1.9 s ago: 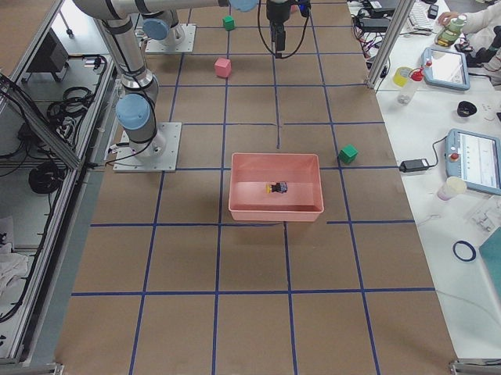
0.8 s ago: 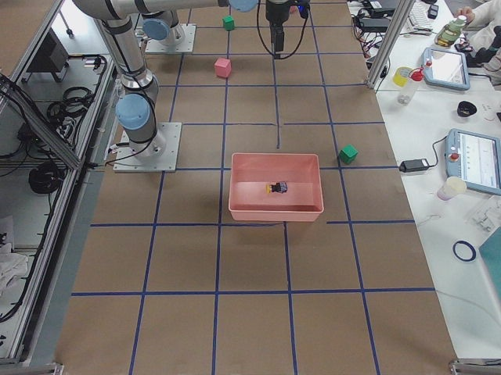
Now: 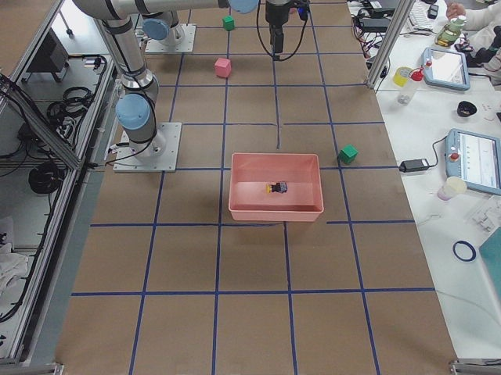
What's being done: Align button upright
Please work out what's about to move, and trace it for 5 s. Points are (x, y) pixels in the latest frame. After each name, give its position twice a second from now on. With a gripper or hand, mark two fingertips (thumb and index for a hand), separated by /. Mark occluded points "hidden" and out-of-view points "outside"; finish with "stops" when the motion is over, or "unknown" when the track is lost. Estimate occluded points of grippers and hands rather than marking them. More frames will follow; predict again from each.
robot's right gripper: (274, 45)/(276, 60) (274, 45)/(277, 60) (278, 53)/(280, 68) (287, 81)/(288, 100) (284, 125)/(282, 145) (284, 153)/(284, 173) (284, 170)/(285, 190) (277, 176)/(275, 195) (272, 176)/(270, 194) (271, 177)/(269, 195) (269, 184)/(269, 191)

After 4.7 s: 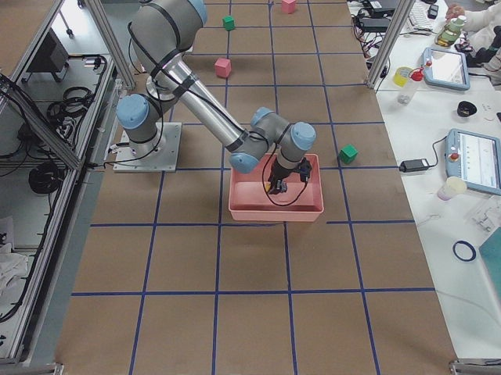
yellow-capped black push button: (276, 187) (279, 182) (283, 166) (292, 132) (301, 99) (301, 85) (299, 76) (297, 76) (295, 77) stops
robot's right gripper: (270, 180)/(269, 194) (270, 183)/(269, 190) (277, 172)/(277, 178) (287, 143)/(288, 149) (295, 98)/(296, 104) (298, 83)/(299, 88) (294, 76)/(294, 81) (291, 77)/(292, 81) stops

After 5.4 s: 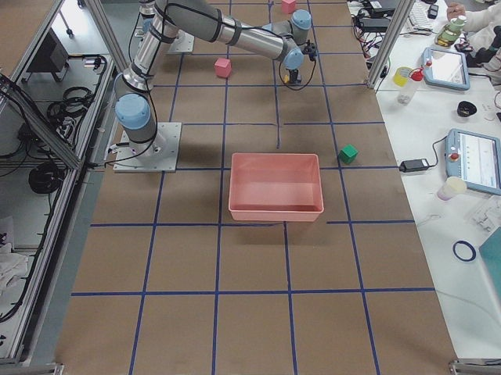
person's hand: (453, 16)/(448, 15) (465, 25)/(461, 29) (467, 25)/(463, 30) (468, 24)/(463, 29) (468, 23)/(463, 28) (466, 21)/(460, 25) (462, 19)/(455, 21) (459, 17)/(450, 17) stops
robot's left gripper: outside outside outside outside outside outside outside (277, 11)/(277, 21) (280, 18)/(281, 28) (286, 29)/(288, 39) (282, 50)/(285, 62)
robot's right gripper: (288, 71)/(291, 83) (288, 65)/(292, 77) (282, 60)/(286, 75) (277, 59)/(280, 76) (276, 55)/(278, 71) (274, 52)/(276, 68) (274, 51)/(276, 67) (274, 51)/(277, 67) (274, 51)/(276, 67) stops

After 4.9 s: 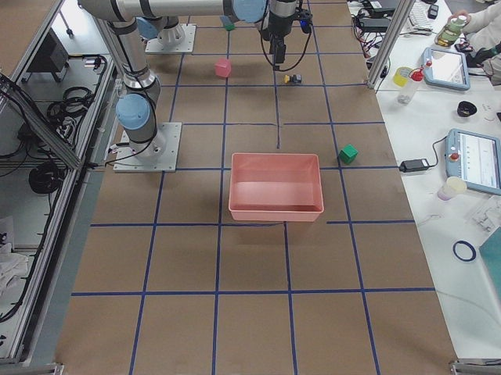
yellow-capped black push button: (293, 79) (293, 79) (293, 79) (293, 79) (293, 79) (293, 77) (295, 70) (291, 66) (277, 71) (274, 74) (275, 76)
robot's left gripper: (283, 48)/(285, 60) (283, 65)/(285, 77) (286, 72)/(287, 84) (289, 72)/(289, 84) (289, 73)/(290, 83) (290, 75)/(291, 81) (294, 68)/(295, 73) (288, 61)/(291, 66) (274, 67)/(280, 70) (271, 71)/(278, 73) (273, 74)/(280, 76)

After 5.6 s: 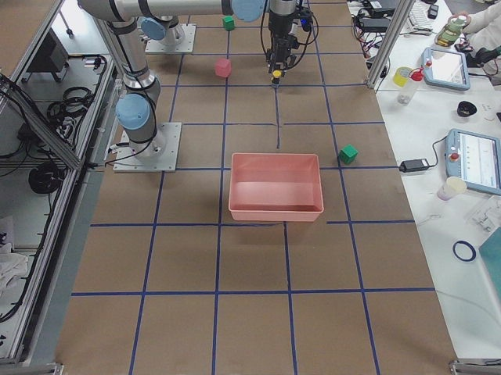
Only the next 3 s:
robot's left gripper: (271, 72)/(283, 76) (274, 58)/(290, 62) (274, 34)/(285, 39) (271, 6)/(273, 17) outside outside outside

